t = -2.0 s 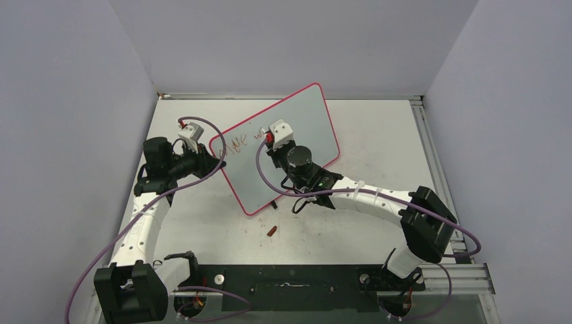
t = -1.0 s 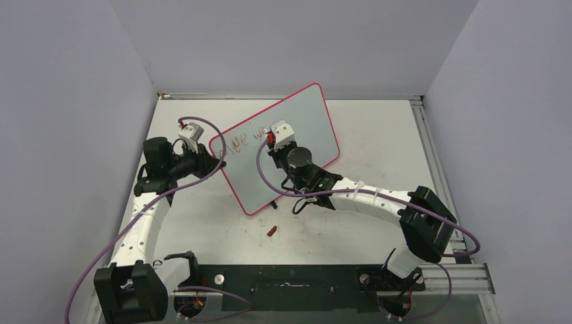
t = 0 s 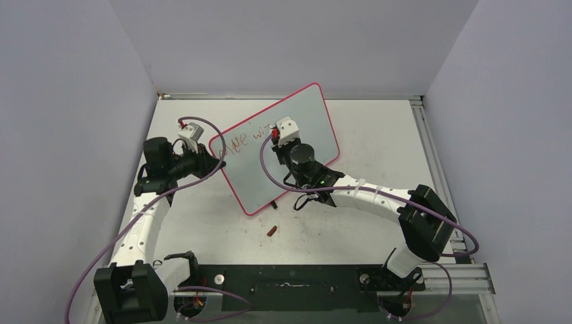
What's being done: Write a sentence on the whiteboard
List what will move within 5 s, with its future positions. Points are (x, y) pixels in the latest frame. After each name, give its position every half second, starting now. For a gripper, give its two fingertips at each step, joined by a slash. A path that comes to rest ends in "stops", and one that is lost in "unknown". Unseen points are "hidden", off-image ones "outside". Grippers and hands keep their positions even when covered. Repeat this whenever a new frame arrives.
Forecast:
robot's right gripper: (276, 138)/(280, 136) (275, 138)/(279, 136) (274, 138)/(277, 136) (274, 138)/(277, 136) (275, 143)/(278, 141) (276, 145)/(280, 143) (277, 140)/(280, 139) (279, 126)/(283, 125) (277, 131)/(280, 129) (276, 132)/(280, 130) (277, 151)/(280, 149)

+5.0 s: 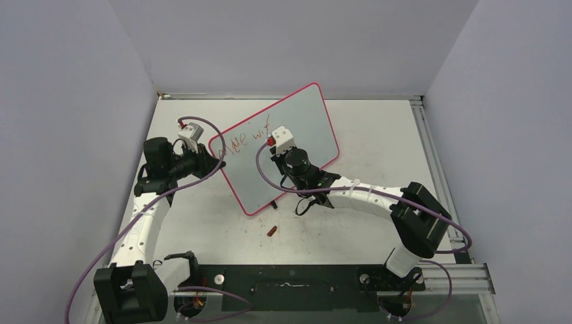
white marker pen: (276, 149) (276, 143) (276, 140) (275, 140) (279, 137) (281, 137) (281, 139) (281, 142) (300, 154) (307, 183) (307, 214)
robot's left gripper: (221, 162)/(223, 162) (221, 162)/(223, 162) (221, 162)/(223, 162) (221, 162)/(223, 162) (221, 162)/(223, 162) (221, 162)/(223, 162) (221, 162)/(223, 162) (219, 161)/(223, 163) (195, 157)/(216, 163) (247, 150)/(263, 173) (282, 201)/(286, 229)
robot's right gripper: (277, 152)/(280, 150) (277, 149)/(280, 147) (280, 143)/(283, 141) (279, 144)/(282, 143) (282, 142)/(286, 140) (282, 145)/(286, 143) (282, 149)/(285, 147) (283, 153)/(286, 151) (297, 152)/(300, 149) (306, 187)/(308, 185) (300, 220)/(301, 218)

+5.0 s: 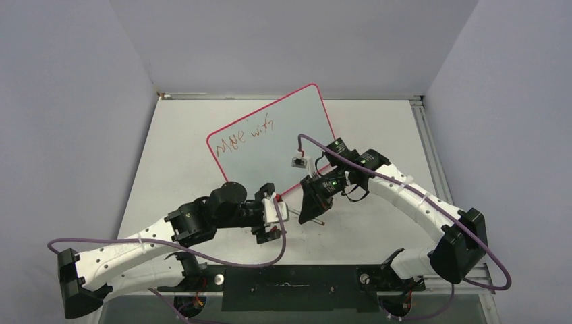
white marker pen: (307, 217) (304, 225) (303, 218) (296, 217) (298, 214) (311, 195) (320, 183) hidden (382, 146) (380, 143) (376, 143)
robot's left gripper: (283, 202)/(287, 230) (289, 218)/(290, 228) (291, 222)/(292, 224) (289, 218)/(290, 221) (290, 219)/(291, 221) (290, 218)/(291, 222) (291, 184)/(305, 196) (304, 194)/(320, 196) (304, 187)/(318, 185) (300, 185)/(313, 183) (301, 183)/(310, 181)
robot's right gripper: (300, 222)/(300, 220) (297, 230)/(298, 229) (304, 211)/(311, 203) (303, 206)/(308, 200) (300, 215)/(301, 212) (300, 214)/(301, 213) (338, 167)/(342, 167) (373, 143)/(377, 144) (379, 140)/(384, 140) (378, 138)/(382, 138) (373, 139)/(377, 139)

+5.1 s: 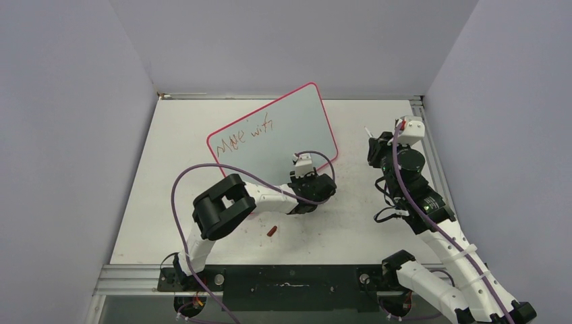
red-framed whiteboard: (274, 148) (273, 147) (273, 146) (272, 147) (272, 147) (272, 147) (272, 147) (272, 150) (272, 154) (278, 165) (276, 168)
white marker pen: (375, 143) (373, 144) (371, 145) (368, 147) (367, 147) (367, 147) (367, 147) stops
robot's left gripper: (301, 183)/(309, 182) (284, 192)/(292, 191) (270, 199)/(278, 198) (255, 203)/(264, 202) (279, 198)/(298, 197) (284, 196)/(303, 193) (285, 192)/(300, 190) (287, 194)/(293, 193) (285, 200)/(288, 200) (292, 214)/(295, 214) (283, 216)/(300, 216)
robot's right gripper: (372, 139)/(376, 139) (369, 140)/(374, 141) (366, 140)/(370, 141) (363, 142)/(367, 142) (363, 142)/(367, 142) (364, 142)/(368, 143) (362, 143)/(366, 143) stops

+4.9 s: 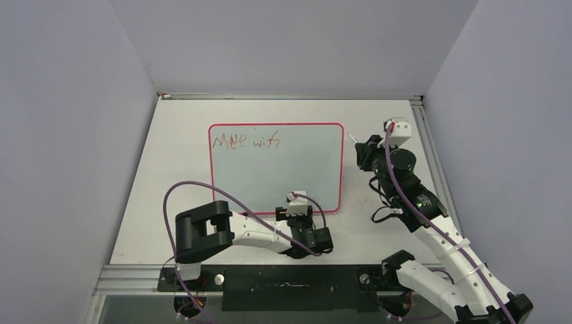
red-framed whiteboard: (276, 168) (276, 168) (276, 168) (276, 168) (276, 168) (276, 168) (276, 168) (273, 171) (268, 174) stops
white marker pen: (363, 149) (363, 149) (363, 149) (361, 149) (350, 150) (346, 151) (345, 151) (342, 154) (328, 160) (306, 167) (297, 170)
robot's left gripper: (284, 216)/(300, 216) (277, 217)/(298, 217) (275, 217)/(301, 220) (274, 197)/(299, 206) (272, 125)/(295, 142) (273, 100)/(286, 116) (282, 121)/(290, 132) (280, 133)/(283, 138) (275, 135)/(278, 142) stops
robot's right gripper: (358, 144)/(362, 144) (357, 145)/(361, 145) (357, 144)/(361, 144) (359, 144)/(363, 144) (349, 150)/(352, 149) (344, 153)/(348, 151) (345, 152)/(349, 151) (345, 154)/(348, 152) (329, 164)/(332, 162) (297, 172)/(301, 170) (296, 171)/(299, 169)

